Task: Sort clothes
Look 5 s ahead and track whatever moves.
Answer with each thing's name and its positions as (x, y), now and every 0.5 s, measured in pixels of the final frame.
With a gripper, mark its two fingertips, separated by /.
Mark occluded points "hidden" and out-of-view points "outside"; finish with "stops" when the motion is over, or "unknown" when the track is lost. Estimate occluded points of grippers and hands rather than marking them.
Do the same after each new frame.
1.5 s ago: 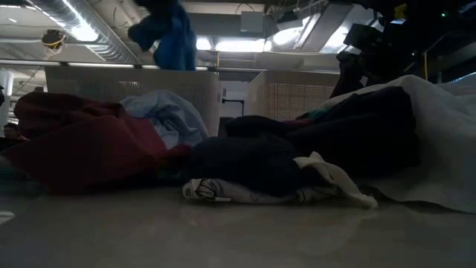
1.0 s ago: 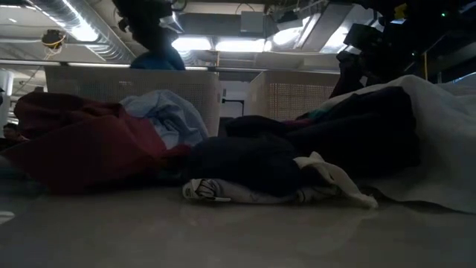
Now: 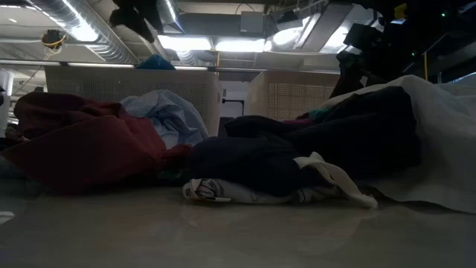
light blue shirt: (161, 130) (162, 133) (164, 137) (165, 141) (174, 134) (193, 99) (198, 71) (206, 44) (162, 22) (143, 28) (152, 64)
dark red garment: (89, 143) (91, 141) (94, 140) (97, 137) (92, 137) (103, 129) (99, 160) (98, 167) stops
left gripper: (151, 42)/(163, 33) (150, 79)/(167, 71) (149, 116)/(171, 108) (151, 151)/(175, 144) (159, 129)/(167, 127) (165, 63)/(174, 61) outside outside outside (151, 6)/(160, 4) (163, 35)/(172, 33)

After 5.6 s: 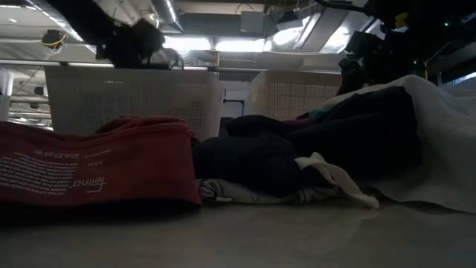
left gripper: (141, 86)/(150, 83) (155, 104)/(164, 101) (158, 77)/(168, 73) (132, 43)/(183, 32) (129, 33)/(165, 15) (150, 108)/(154, 74) (119, 155)/(138, 149) (129, 136)/(137, 134) (140, 88)/(147, 87) (150, 41)/(157, 39) (155, 12)/(164, 9)
right gripper: (331, 108)/(360, 111) (331, 108)/(360, 111) (331, 108)/(360, 111) (326, 104)/(356, 108) (326, 104)/(355, 108) (324, 103)/(353, 106) (324, 103)/(353, 106) (324, 103)/(353, 106) (321, 105)/(350, 109) (318, 107)/(347, 111) (316, 109)/(345, 113)

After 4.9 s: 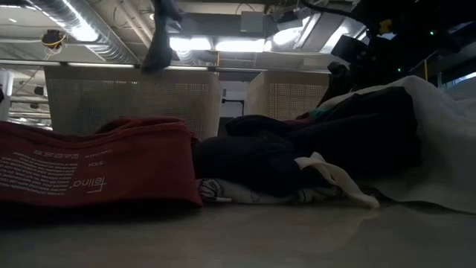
dark red garment: (98, 167) (98, 167) (98, 167) (98, 167) (98, 168) (98, 170) (95, 174) (108, 130) (167, 42) (170, 38) (156, 57)
gray sock: (161, 37) (149, 64) hidden hidden hidden hidden hidden hidden hidden hidden hidden
left gripper: (158, 3)/(165, 2) (147, 39)/(159, 33) (143, 44)/(159, 35) (125, 44)/(168, 31) (99, 106)/(143, 92) (78, 161)/(121, 147) (88, 171)/(105, 167) (120, 95)/(130, 92) outside outside (151, 40)/(160, 37)

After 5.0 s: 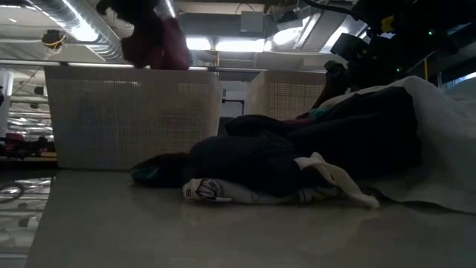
dark red garment: (156, 57) (149, 89) stops
purple and teal sock: (306, 120) (306, 120) (306, 120) (306, 120) (306, 120) (282, 93) (251, 59) (213, 15) (196, 30) (199, 69) hidden
left gripper: (151, 40)/(160, 37) (122, 51)/(133, 43) (125, 37)/(168, 15) (167, 62)/(178, 42) (181, 98)/(184, 82) (177, 113)/(180, 99) (170, 124)/(173, 110) (158, 135)/(161, 121) (137, 149)/(140, 136) (132, 150)/(133, 134) (132, 150)/(133, 134)
right gripper: (312, 109)/(341, 112) (312, 109)/(341, 112) (312, 109)/(341, 112) (299, 78)/(318, 83) (282, 81)/(307, 82) outside outside outside (203, 20)/(211, 24) (199, 57)/(208, 63) (184, 62)/(198, 70)

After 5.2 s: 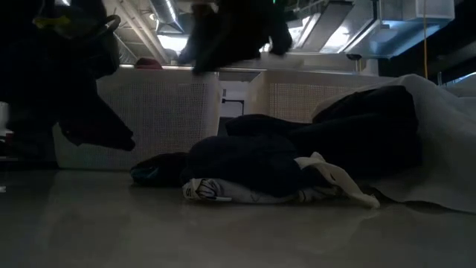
dark sock with teal patch: (164, 170) (162, 170) (170, 134) (180, 88) (190, 42) hidden hidden hidden hidden hidden hidden
navy garment with white drawstring: (305, 147) (302, 147) (301, 147) (301, 147) (301, 147) (301, 147) (301, 147) (301, 147) (299, 148) (292, 147) (254, 118)
right gripper: (178, 63)/(194, 73) (167, 147)/(200, 154) (174, 124)/(201, 129) (184, 75)/(202, 79) (195, 25)/(202, 28) (206, 44)/(213, 52) (218, 60)/(230, 70) (249, 92)/(281, 96) (281, 143)/(311, 146) (277, 148)/(294, 151) (250, 94)/(260, 96)

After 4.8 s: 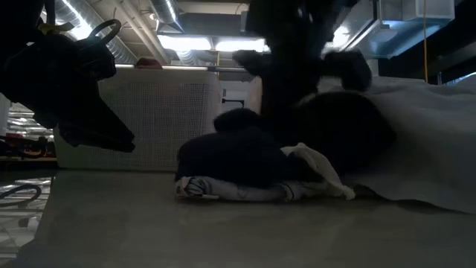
navy garment with white drawstring: (287, 144) (204, 78) (190, 24) (189, 47) (188, 72) (184, 85) (183, 91) stops
turquoise sock: hidden (229, 167) (229, 167) (229, 167) (229, 167) (229, 167) (229, 167) (229, 167) (225, 167) (187, 119) (177, 43)
right gripper: (274, 141)/(284, 144) (214, 22)/(223, 25) outside (192, 36)/(201, 40) (199, 36)/(212, 39) (212, 38)/(231, 37) (219, 83)/(241, 84) (222, 159)/(244, 164) (226, 165)/(234, 167) (198, 71)/(205, 75) (187, 13)/(195, 17)

